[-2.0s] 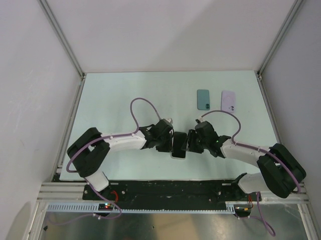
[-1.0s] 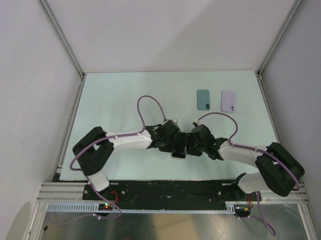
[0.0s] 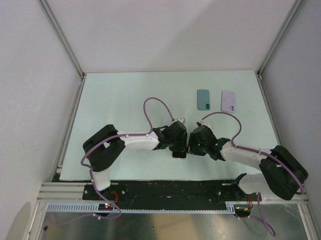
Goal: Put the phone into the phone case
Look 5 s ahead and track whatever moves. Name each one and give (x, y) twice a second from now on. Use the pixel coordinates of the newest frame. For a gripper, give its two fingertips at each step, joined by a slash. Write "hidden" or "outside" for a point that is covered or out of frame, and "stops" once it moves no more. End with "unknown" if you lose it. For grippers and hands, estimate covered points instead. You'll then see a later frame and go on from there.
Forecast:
robot's left gripper: (184, 153)/(184, 153) (184, 150)/(184, 150) (171, 127)/(174, 127) (170, 134)/(173, 134) (171, 134)/(174, 134) (174, 134)/(174, 134) (174, 134)/(174, 134) (174, 134)/(174, 134) (170, 132)/(175, 132) (150, 126)/(161, 124) (136, 125)/(147, 122)
robot's right gripper: (185, 151)/(191, 152) (187, 149)/(193, 150) (186, 138)/(192, 139) (184, 136)/(190, 137) (183, 136)/(189, 137) (182, 136)/(188, 137) (182, 136)/(188, 137) (186, 136)/(188, 136) (180, 138)/(193, 139) (172, 146)/(188, 147) (172, 145)/(183, 146)

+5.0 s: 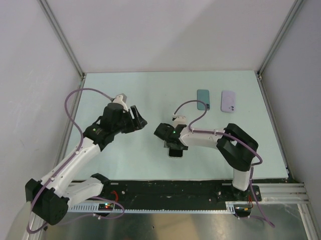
black phone in clear case: (176, 144) (157, 138) (148, 134) stops
lilac phone case: (228, 101) (228, 101) (228, 101) (228, 101) (228, 101) (228, 101) (228, 101) (218, 115) (201, 124) (186, 132) (173, 140)
robot's left gripper: (135, 125)/(146, 122) (121, 122)/(132, 118) (117, 120)/(129, 115) (120, 123)/(132, 118) (124, 124)/(135, 119) (125, 124)/(136, 120) (127, 125)/(138, 121) (143, 128)/(155, 125) (158, 126)/(168, 121) (161, 134)/(169, 127) (167, 132)/(167, 132)
robot's right gripper: (172, 145)/(183, 146) (147, 136)/(159, 136) (141, 135)/(157, 135) (166, 111)/(182, 114) (217, 93)/(231, 98) (223, 102)/(237, 107) (223, 104)/(234, 108) (214, 117)/(225, 122) (186, 135)/(195, 138) (172, 139)/(179, 141) (170, 143)/(180, 143)

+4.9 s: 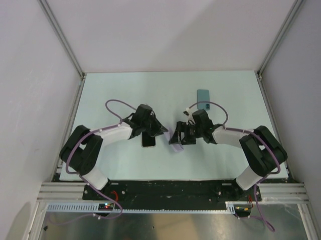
lilac phone case: (174, 140) (172, 140) (171, 137) (176, 127) (170, 137) (167, 143) (170, 140) (173, 133) (171, 135) (169, 137) (168, 137)
robot's left gripper: (167, 131)/(167, 131) (166, 131)/(166, 131) (166, 128)/(168, 125) (159, 107)/(170, 105) (161, 109)/(169, 116) (163, 141)/(168, 149) (165, 149)/(165, 149) (170, 130)/(171, 130) (173, 126)/(175, 124) (161, 139)/(169, 135) (145, 132)/(155, 128)
robot's right gripper: (170, 143)/(179, 143) (166, 149)/(180, 140) (174, 140)/(176, 139) (187, 125)/(188, 125) (175, 140)/(176, 139) (172, 147)/(173, 147) (172, 150)/(174, 144) (193, 116)/(207, 119) (199, 116)/(213, 121) (198, 118)/(212, 123) (198, 103)/(213, 105)

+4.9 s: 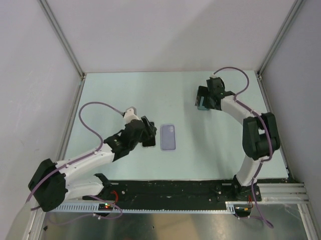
teal phone: (203, 100) (203, 100) (203, 100) (201, 103) (195, 111) (187, 119) (184, 121) (184, 121) (183, 122) (178, 122) (175, 122)
robot's left gripper: (146, 132)/(155, 128) (145, 126)/(155, 123) (147, 125)/(157, 123) (147, 122)/(158, 119) (158, 119)/(168, 114) (170, 117)/(178, 112) (175, 116)/(182, 111) (181, 114)/(182, 113) (181, 112)/(181, 112) (172, 111)/(172, 111) (168, 116)/(171, 113)
robot's right gripper: (198, 105)/(213, 107) (198, 104)/(213, 104) (197, 105)/(211, 105) (197, 106)/(208, 105) (190, 120)/(200, 121) (182, 126)/(192, 126) (180, 126)/(190, 127) (180, 127)/(190, 127) (177, 132)/(191, 127) (173, 125)/(183, 118) (174, 121)/(174, 121)

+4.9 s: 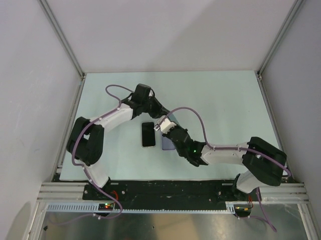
teal phone: (174, 123) (183, 113) (180, 123) (173, 135) (170, 136) (170, 139) (159, 132) (147, 123) (146, 121) (147, 121) (159, 131)
robot's left gripper: (170, 114)/(170, 113) (159, 106)/(169, 101) (161, 102)/(168, 107) (164, 125)/(168, 130) (166, 131)/(168, 134) (168, 136)/(168, 136) (154, 127)/(154, 127) (144, 122)/(144, 122) (143, 121)/(143, 121) (143, 120)/(143, 120) (157, 131)/(157, 131)
robot's right gripper: (174, 122)/(174, 122) (181, 116)/(181, 116) (181, 123)/(181, 123) (175, 132)/(175, 132) (173, 130)/(173, 130) (171, 129)/(172, 124) (175, 105)/(183, 101) (167, 122)/(172, 118) (168, 127)/(172, 123) (173, 127)/(173, 127) (187, 136)/(189, 135)

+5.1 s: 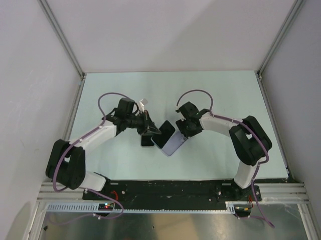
teal phone: (163, 134) (170, 136) (173, 141) (175, 143) stops
robot's left gripper: (160, 133)/(160, 133) (168, 134)/(168, 134) (170, 139)/(170, 139) (172, 142)/(172, 142) (171, 145)/(173, 143) (169, 145)/(172, 142) (169, 143)/(171, 141) (169, 145)/(170, 145) (163, 140)/(167, 139) (157, 141)/(161, 141) (153, 146)/(159, 145)
robot's right gripper: (185, 138)/(193, 135) (189, 128)/(200, 126) (186, 126)/(197, 126) (184, 127)/(194, 127) (183, 128)/(193, 127) (182, 128)/(191, 127) (182, 129)/(191, 127) (181, 129)/(191, 127) (181, 129)/(190, 128) (180, 131)/(189, 129) (182, 132)/(189, 131)

